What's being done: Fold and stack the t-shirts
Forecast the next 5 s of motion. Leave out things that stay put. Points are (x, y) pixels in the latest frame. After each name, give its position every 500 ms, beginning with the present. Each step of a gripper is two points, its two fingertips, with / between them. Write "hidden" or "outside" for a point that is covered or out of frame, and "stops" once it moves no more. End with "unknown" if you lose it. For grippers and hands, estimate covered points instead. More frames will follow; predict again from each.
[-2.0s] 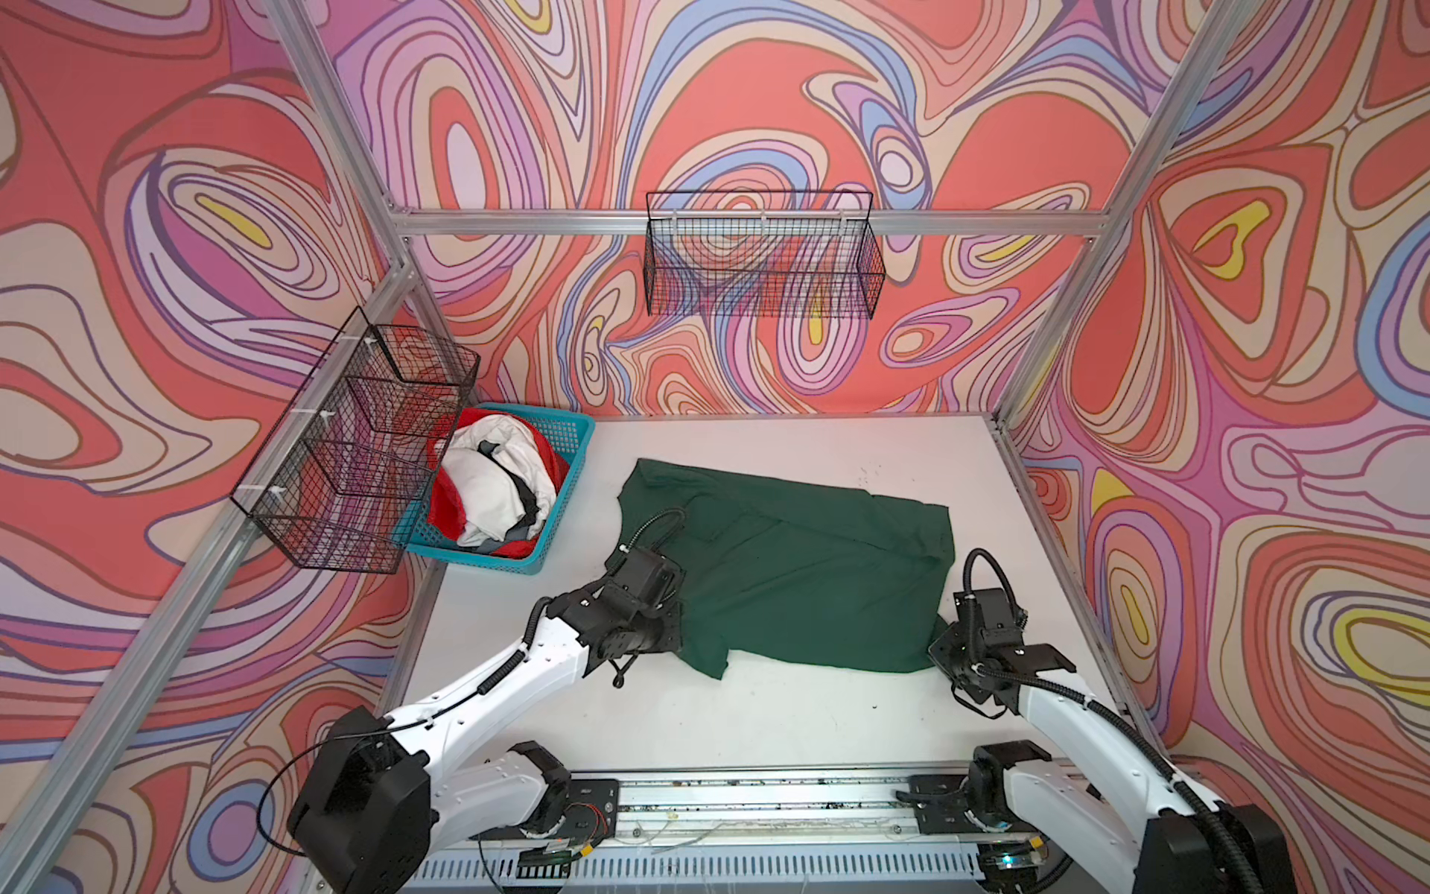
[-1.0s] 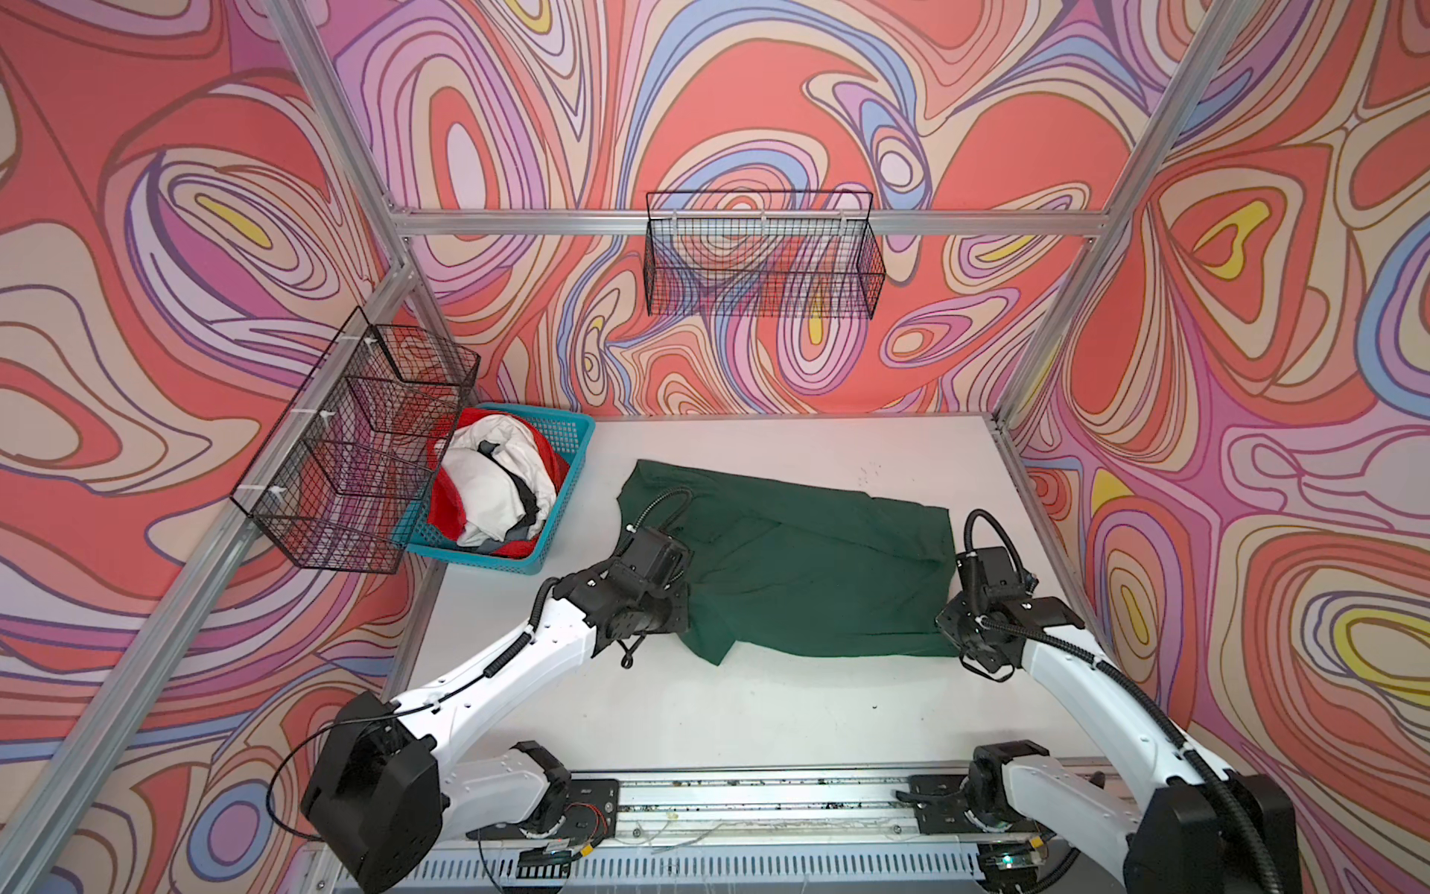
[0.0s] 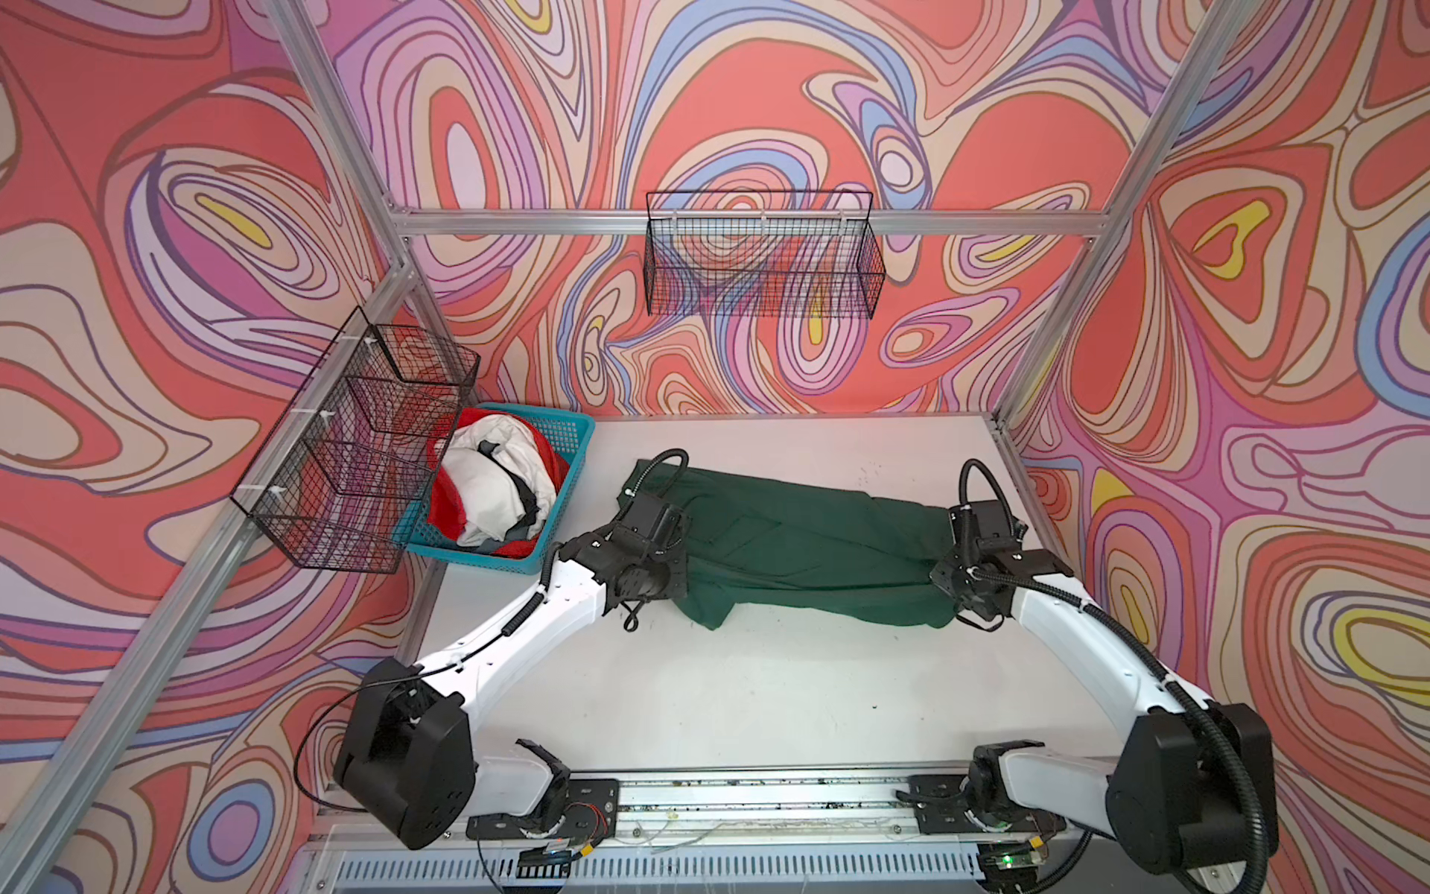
robot's left gripper: (672, 579)/(673, 579) (676, 568)/(677, 568) (683, 541)/(686, 540) (640, 513)/(695, 511) (616, 568)/(670, 564) (626, 578)/(668, 574) (640, 576)/(653, 575) (642, 574)/(649, 574) (634, 572)/(635, 571) stops
robot's right gripper: (958, 584)/(958, 584) (944, 566)/(944, 566) (928, 549)/(933, 551) (922, 551)/(948, 565) (914, 603)/(933, 615) (926, 603)/(933, 607) (924, 597)/(940, 607) (926, 603)/(939, 611) (913, 588)/(946, 609) (920, 582)/(943, 599) (916, 593)/(934, 607)

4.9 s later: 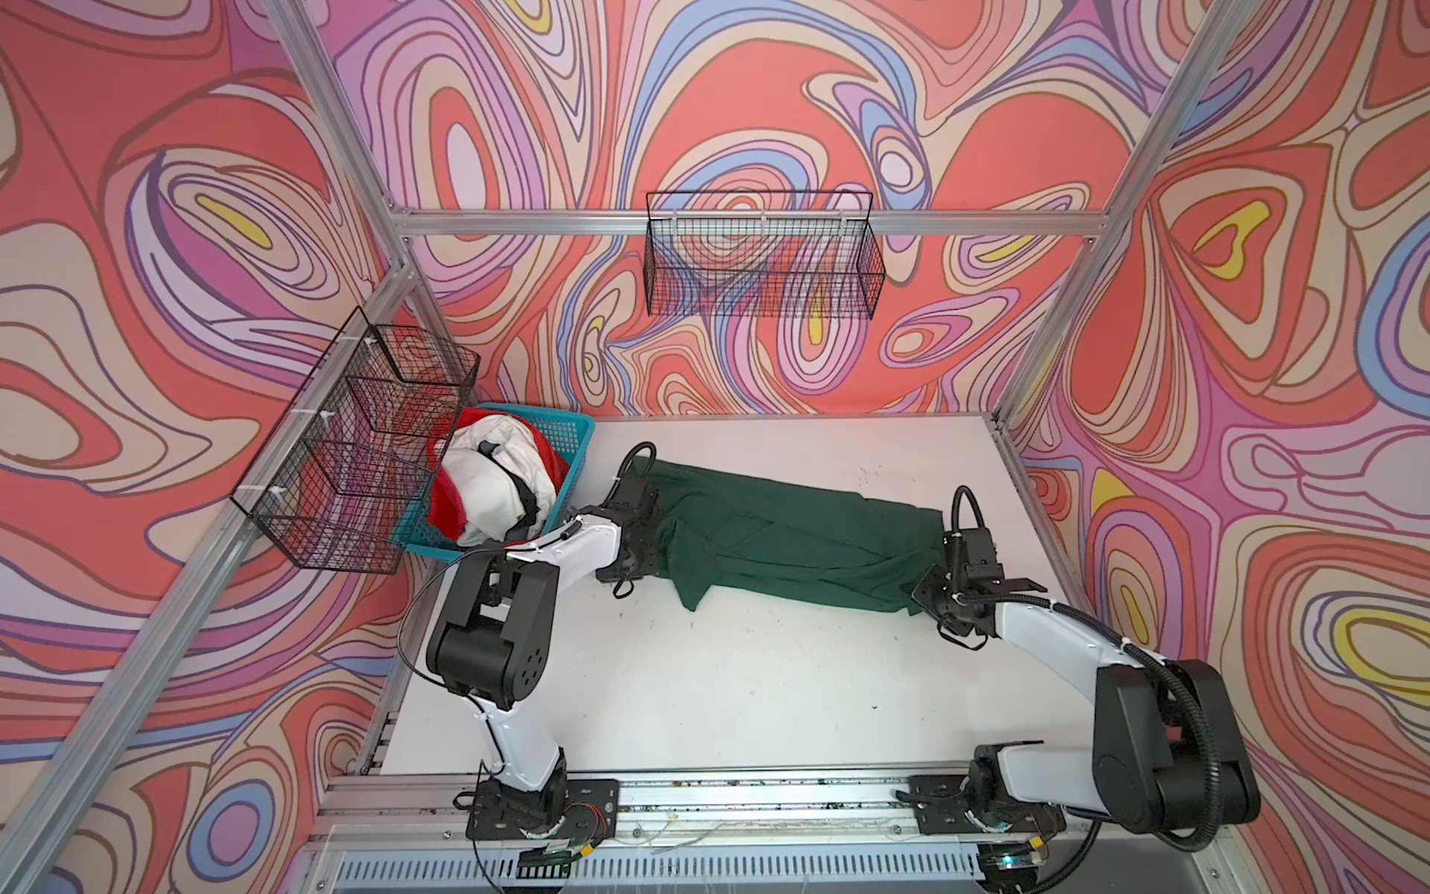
robot's left gripper: (633, 570)/(633, 570) (633, 569)/(633, 569) (628, 568)/(628, 568) (627, 565)/(628, 565) (625, 560)/(625, 560) (625, 558)/(626, 558) (616, 535)/(629, 532) (604, 552)/(630, 547) (596, 565)/(635, 556) stops
robot's right gripper: (916, 592)/(936, 608) (928, 598)/(928, 598) (950, 589)/(950, 589) (952, 601)/(960, 605) (948, 608)/(966, 617) (952, 616)/(979, 626) (944, 563)/(996, 586) (860, 551)/(907, 569) (737, 593)/(768, 600) (693, 602)/(717, 607) (708, 597)/(708, 597)

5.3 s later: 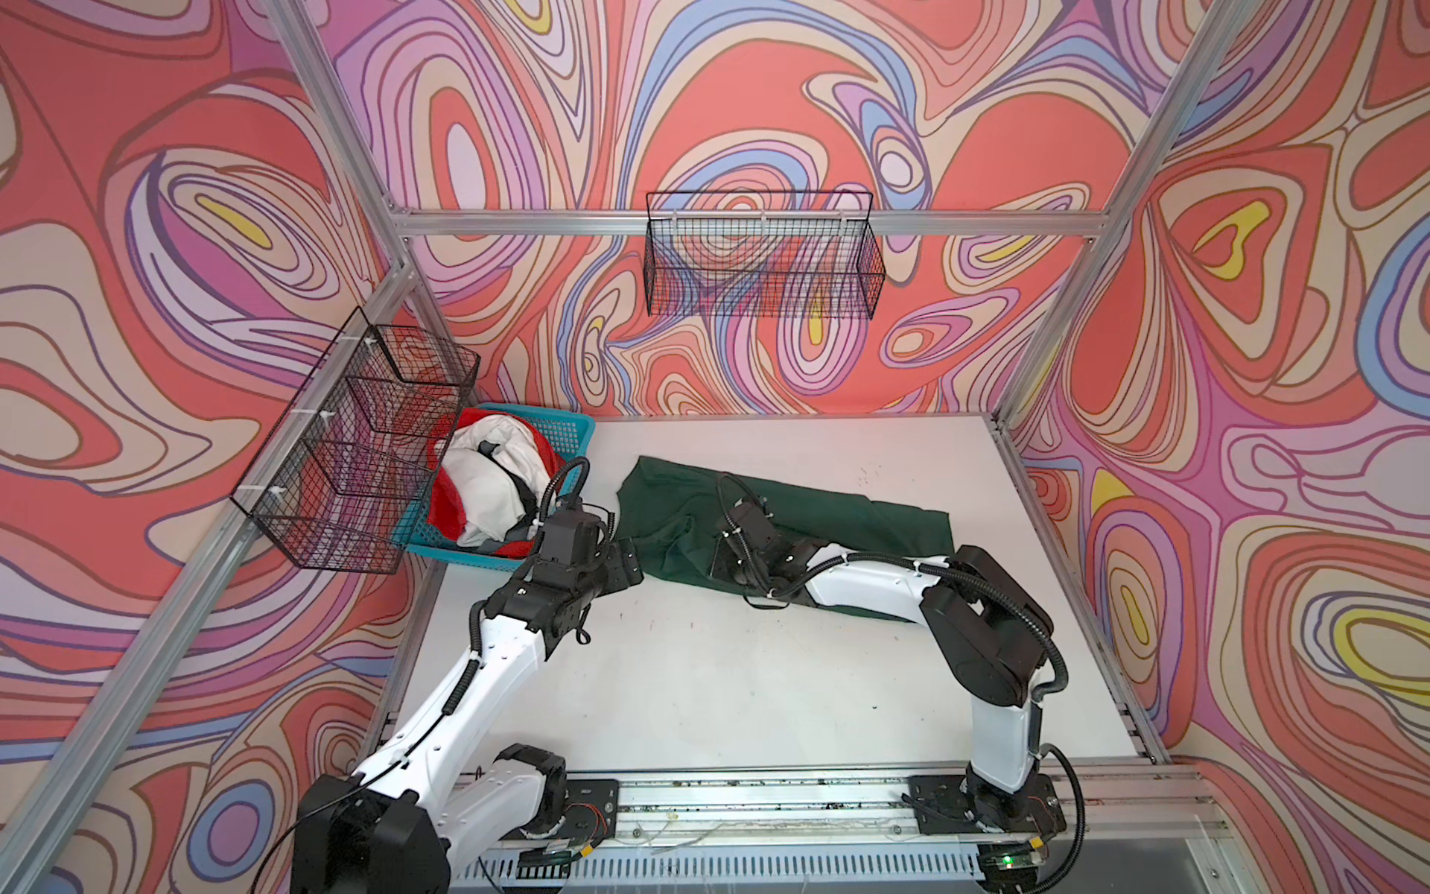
robot's left gripper: (587, 567)/(635, 552) (588, 563)/(636, 549) (602, 557)/(648, 546) (668, 559)/(710, 558) (689, 559)/(726, 560) (700, 548)/(708, 548) (697, 518)/(697, 518) (688, 490)/(688, 490) (680, 471)/(680, 471) (665, 464)/(666, 464) (648, 464)/(668, 466)
robot's right gripper: (715, 561)/(715, 561) (732, 514)/(732, 514) (742, 506)/(755, 511) (762, 486)/(799, 497) (815, 528)/(853, 541) (829, 552)/(866, 565) (831, 564)/(869, 577) (836, 579)/(875, 592) (843, 592)/(883, 604) (854, 604)/(895, 615) (883, 573)/(924, 584)

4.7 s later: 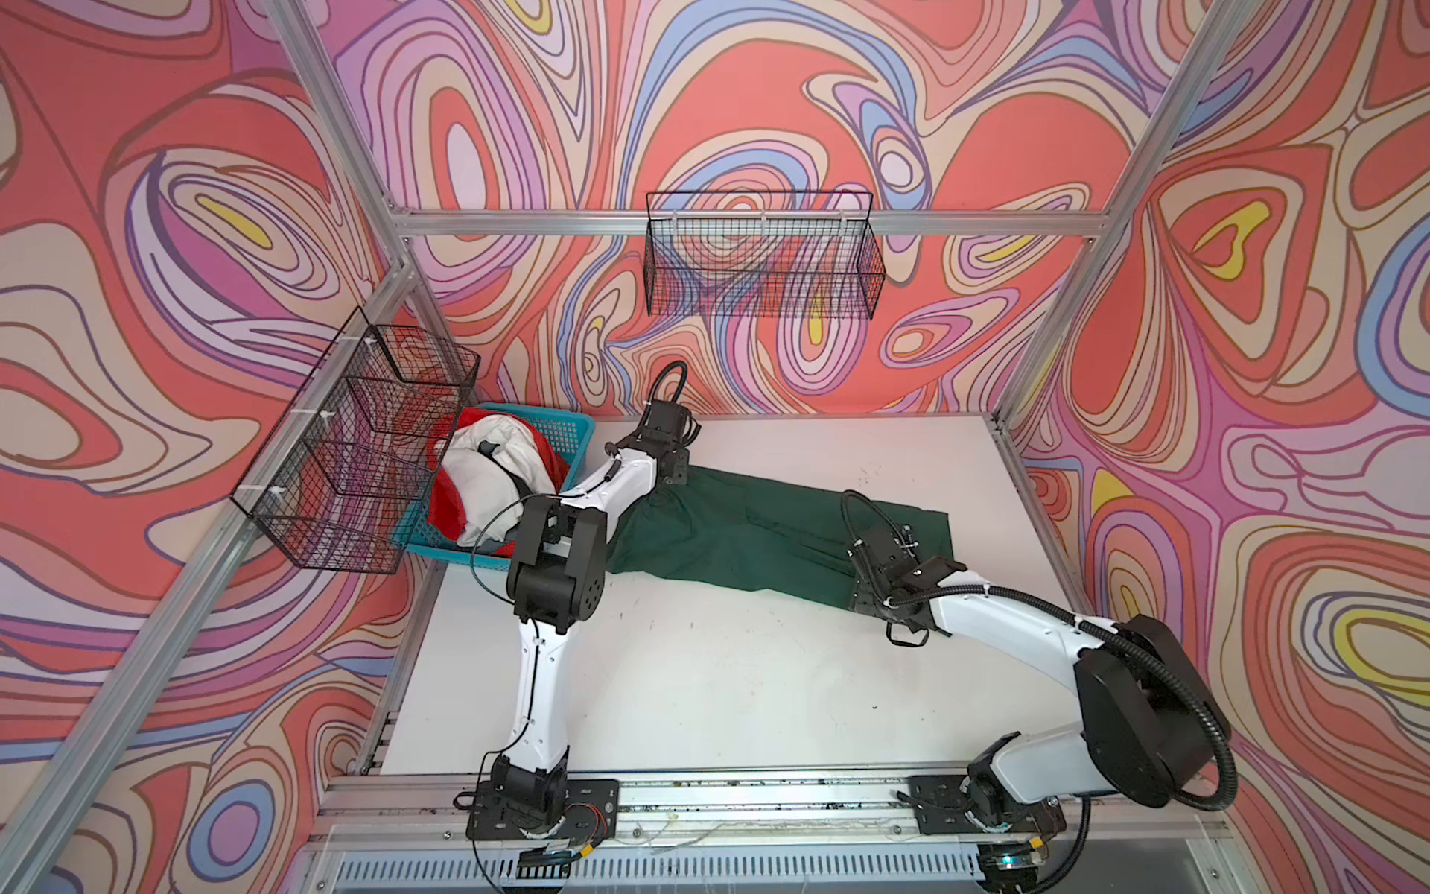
robot's left gripper: (662, 466)/(663, 466) (628, 470)/(665, 473) (638, 484)/(682, 490) (631, 491)/(675, 497) (613, 514)/(658, 520) (612, 537)/(648, 538) (606, 541)/(645, 542) (640, 518)/(686, 523) (657, 519)/(700, 524) (667, 486)/(706, 491) (675, 461)/(714, 474)
robot's right gripper: (864, 593)/(906, 604) (894, 562)/(935, 573) (924, 565)/(958, 574) (941, 568)/(941, 568) (948, 541)/(948, 541) (957, 527)/(957, 527) (937, 518)/(967, 525) (897, 513)/(933, 523) (876, 540)/(910, 548) (873, 537)/(906, 545) (832, 575)/(866, 579)

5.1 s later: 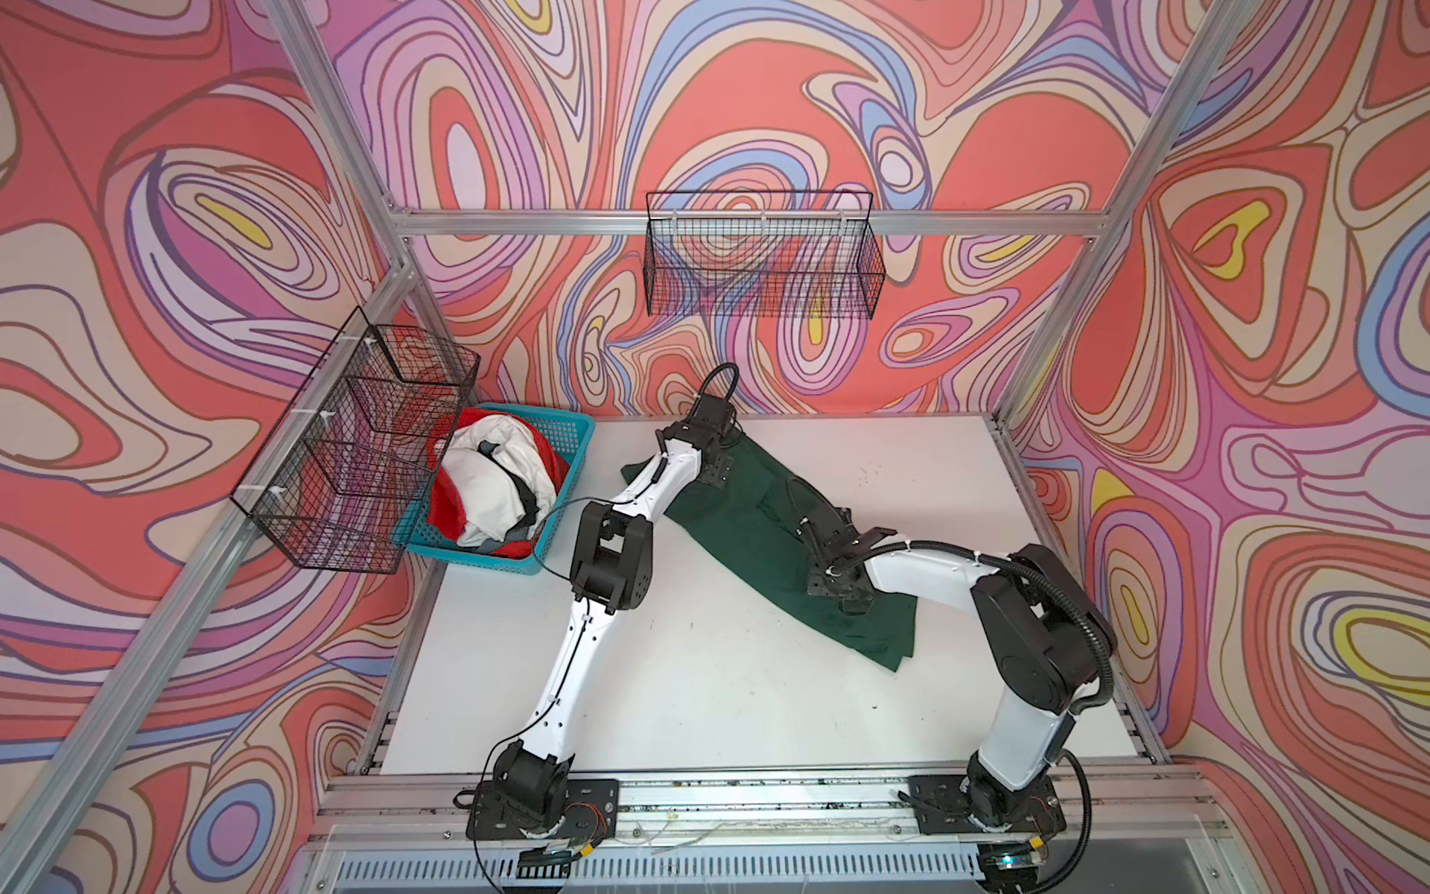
dark green t-shirt: (786, 545) (769, 561) (771, 563) (771, 563) (770, 565) (763, 576) (751, 581) stops
robot's left gripper: (676, 457)/(716, 473) (679, 450)/(719, 468) (684, 453)/(728, 468) (715, 457)/(761, 463) (716, 481)/(761, 487) (721, 483)/(765, 488) (731, 483)/(774, 489) (727, 501)/(775, 509) (678, 569)/(734, 578) (664, 670)/(709, 676) (683, 720)/(718, 724)
robot's right gripper: (815, 583)/(849, 586) (767, 617)/(804, 619) (796, 563)/(831, 566) (836, 585)/(866, 587) (845, 611)/(869, 614) (847, 654)/(868, 659) (829, 689)/(848, 691) (827, 693)/(858, 699) (845, 702)/(871, 707) (844, 704)/(865, 709) (838, 707)/(854, 711)

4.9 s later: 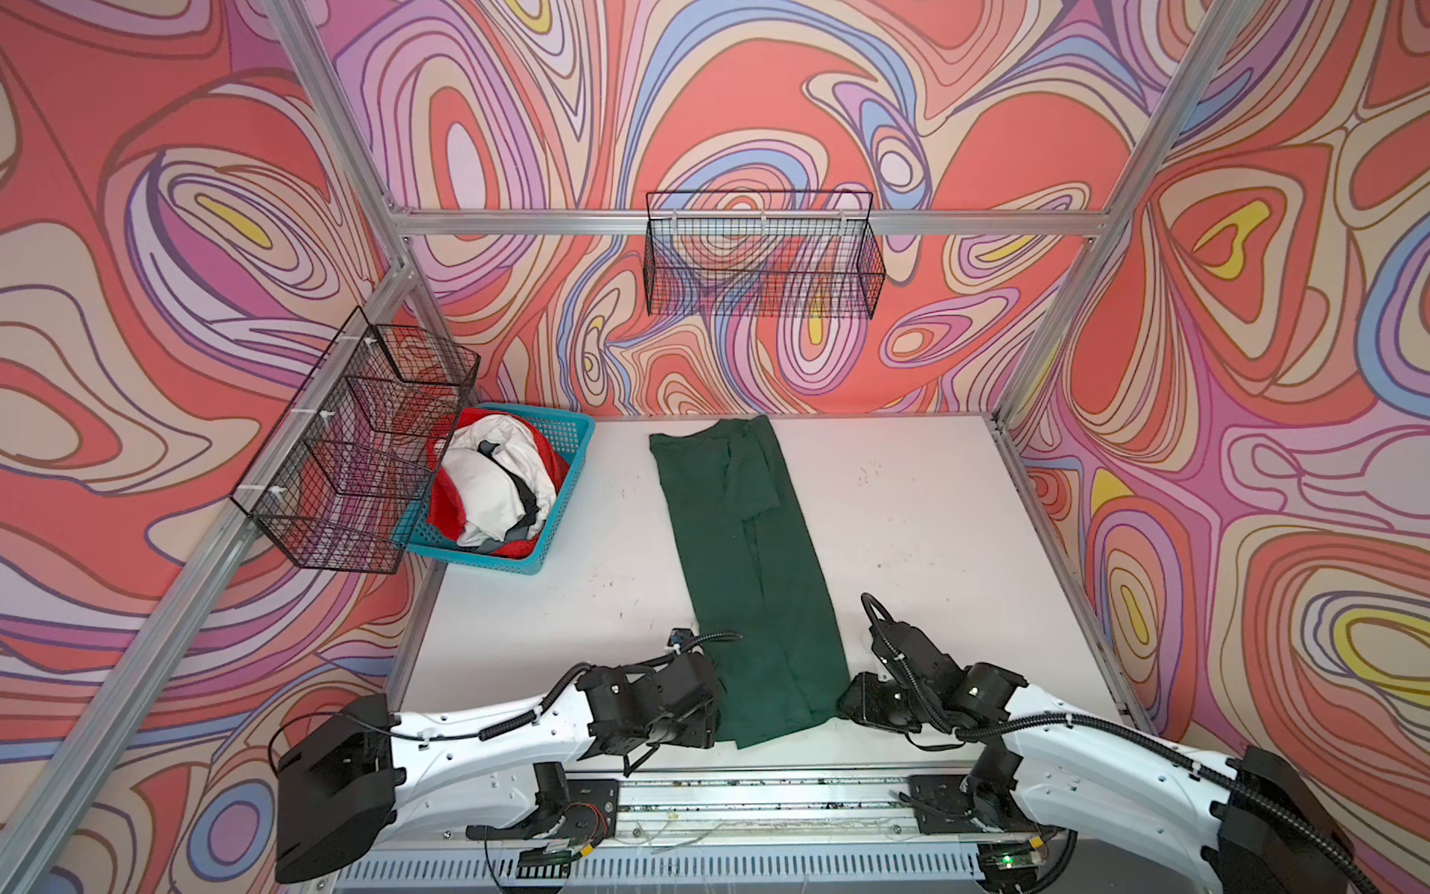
dark green t-shirt: (751, 581) (751, 581) (749, 578) (747, 572) (743, 556) (738, 537) (740, 531) (742, 527) stops
robot's left gripper: (678, 716)/(716, 720) (716, 722)/(726, 723) (723, 723)/(724, 723) (713, 706)/(714, 706) (702, 665)/(703, 665) (695, 633)/(696, 633) (695, 580)/(696, 580) (695, 560)/(696, 560) (691, 548)/(692, 548) (652, 522)/(697, 516) (653, 602)/(701, 600)
robot's right gripper: (839, 706)/(855, 710) (841, 709)/(852, 712) (838, 697)/(838, 697) (830, 678)/(830, 678) (813, 637)/(813, 637) (806, 576)/(806, 576) (803, 543)/(803, 543) (801, 529)/(801, 529) (794, 513)/(794, 513) (789, 507)/(820, 516) (816, 549)/(845, 556)

